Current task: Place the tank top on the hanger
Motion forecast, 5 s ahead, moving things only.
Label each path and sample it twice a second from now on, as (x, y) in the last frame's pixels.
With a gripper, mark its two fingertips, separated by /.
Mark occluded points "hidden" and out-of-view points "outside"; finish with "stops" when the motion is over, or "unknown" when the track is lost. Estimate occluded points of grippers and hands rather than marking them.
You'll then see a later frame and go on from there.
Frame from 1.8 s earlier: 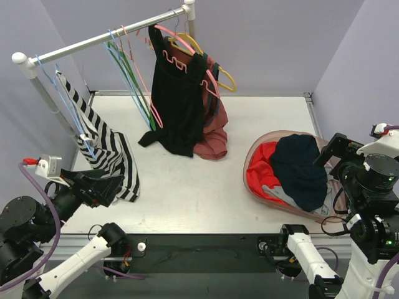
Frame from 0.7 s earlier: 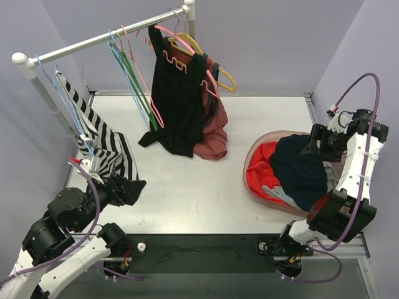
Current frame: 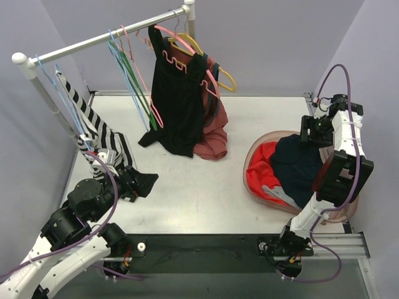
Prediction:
navy tank top with maroon trim: (300, 169) (300, 169) (304, 147) (254, 152) (221, 172) (207, 169) (204, 179) (204, 187) (206, 188) stops
robot's left gripper: (139, 172)/(157, 174) (142, 171)/(160, 172) (129, 168)/(145, 171) (126, 171)/(142, 174) (131, 175)/(148, 177) (144, 191)/(158, 188) (148, 196)/(160, 189) (153, 198)/(168, 191) (155, 199)/(168, 193) (166, 208)/(166, 208) (168, 217)/(168, 217)
robot's right gripper: (299, 146)/(311, 148) (299, 150)/(299, 150) (321, 111)/(321, 111) (273, 100)/(273, 100) (201, 152)/(201, 152) (191, 137)/(191, 137) (209, 165)/(209, 165) (242, 187)/(252, 175) (213, 197)/(217, 182) (182, 177)/(191, 168) (176, 174)/(178, 173)

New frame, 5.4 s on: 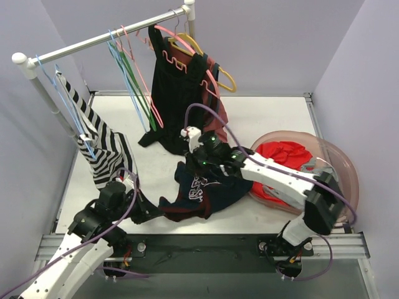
navy tank top with maroon trim: (209, 189) (194, 163) (192, 165) (198, 181) (199, 185) (199, 185) (199, 182) (193, 177) (184, 181) (191, 188) (191, 188)
robot's left gripper: (163, 212)/(163, 212) (135, 153)/(135, 153) (140, 171)/(140, 171) (162, 207)/(162, 207) (170, 220)/(170, 220) (171, 220)/(171, 220) (169, 217)/(169, 217) (154, 179)/(154, 179) (155, 184)/(155, 184) (148, 194)/(162, 193) (131, 182)/(147, 180)
robot's right gripper: (186, 170)/(186, 170) (213, 106)/(213, 106) (222, 135)/(222, 135) (230, 192)/(233, 187) (215, 174)/(225, 167) (210, 172)/(218, 165) (212, 163)/(212, 163) (205, 120)/(205, 120) (220, 151)/(220, 151) (221, 165)/(230, 155) (175, 127)/(186, 118)

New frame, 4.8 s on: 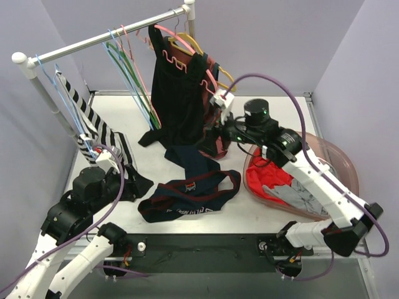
pink wire hanger: (141, 81) (141, 81) (140, 79) (138, 70) (136, 59) (144, 58) (179, 91) (204, 142) (203, 189) (195, 197) (202, 198)
robot's left gripper: (137, 184)/(153, 182) (127, 185)/(142, 182) (125, 187)/(141, 183) (125, 187)/(140, 184) (124, 188)/(139, 184) (123, 187)/(138, 184) (122, 176)/(140, 181) (141, 161)/(157, 182) (172, 167)/(177, 192) (183, 195)/(183, 203) (191, 198)/(191, 199)
robot's right gripper: (195, 146)/(204, 133) (159, 107)/(171, 103) (151, 113)/(162, 109) (156, 108)/(158, 107) (158, 97)/(158, 97) (169, 100)/(169, 100) (207, 128)/(207, 128) (250, 175)/(250, 174) (253, 204)/(253, 204) (246, 202)/(246, 202) (230, 210)/(227, 193)

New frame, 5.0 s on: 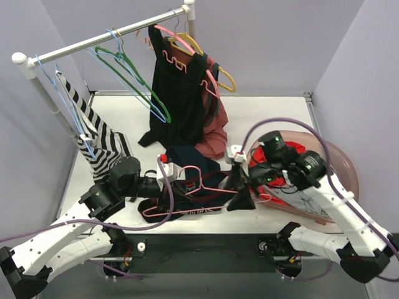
pink wire hanger: (203, 197) (212, 195) (232, 182) (239, 183) (239, 185) (234, 190) (221, 198) (212, 196) (212, 189) stops
robot's left gripper: (192, 198)/(192, 199) (200, 196)/(200, 196) (165, 184)/(177, 194) (156, 208)/(170, 200) (167, 195)/(167, 195) (162, 201)/(162, 201) (171, 212)/(171, 212) (175, 209)/(175, 209) (161, 192)/(173, 201) (163, 185)/(170, 205) (169, 193)/(171, 204)
robot's right gripper: (227, 208)/(224, 192) (207, 197)/(207, 197) (226, 180)/(226, 179) (231, 181)/(231, 180) (232, 183)/(232, 183) (229, 188)/(229, 188) (211, 199)/(211, 199) (204, 197)/(204, 197) (201, 185)/(201, 184) (206, 187)/(206, 186) (204, 187)/(204, 186)

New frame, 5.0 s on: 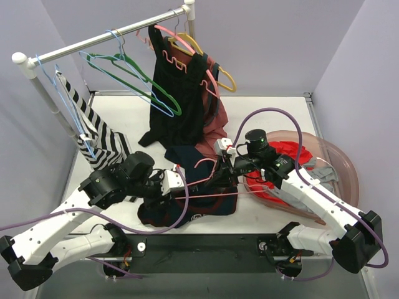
navy tank top with maroon trim: (190, 193) (189, 193) (188, 190) (188, 188) (187, 188) (190, 185) (194, 182) (197, 179) (199, 178) (197, 182) (197, 183)
pink wire hanger: (213, 186) (208, 182) (190, 160) (181, 151) (177, 144) (182, 151) (188, 157) (192, 157) (196, 158) (198, 162) (200, 166)
robot's left gripper: (168, 193)/(170, 205) (174, 197)/(175, 198) (171, 187)/(172, 188) (166, 185)/(167, 185) (165, 182)/(166, 182) (164, 183)/(165, 184) (165, 194)/(166, 195) stops
robot's right gripper: (205, 187)/(205, 186) (202, 183)/(202, 183) (216, 148)/(224, 140) (216, 187)/(226, 183) (219, 188)/(229, 186) (230, 178)/(230, 178) (245, 143)/(245, 143) (250, 138)/(250, 138) (254, 134)/(254, 134) (243, 139)/(243, 139) (244, 152)/(256, 134)

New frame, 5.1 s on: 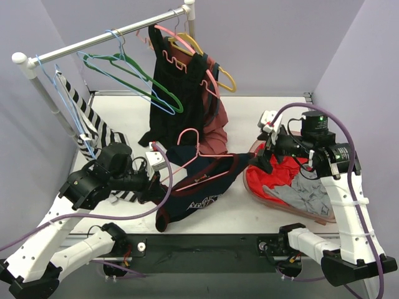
navy tank top with maroon trim: (197, 183) (199, 184) (201, 187) (204, 187) (206, 166) (202, 145) (195, 125) (189, 119) (189, 114) (189, 113) (186, 120)
pink wire hanger: (201, 167) (203, 170) (205, 170) (209, 163) (212, 124) (201, 89) (187, 65) (174, 58) (175, 52) (177, 52) (175, 60)
robot's left gripper: (167, 194)/(167, 195) (168, 195)/(168, 196) (167, 188)/(168, 189) (150, 159)/(165, 176) (131, 162)/(149, 177) (124, 166)/(143, 179) (123, 167)/(143, 179) stops
robot's right gripper: (248, 161)/(256, 140) (248, 181)/(248, 159) (248, 182)/(248, 181) (258, 182)/(258, 181) (253, 150)/(253, 149) (238, 111)/(239, 111) (224, 86)/(224, 85) (211, 72)/(211, 72) (212, 69)/(212, 69) (213, 62)/(214, 61) (203, 84)/(212, 79)

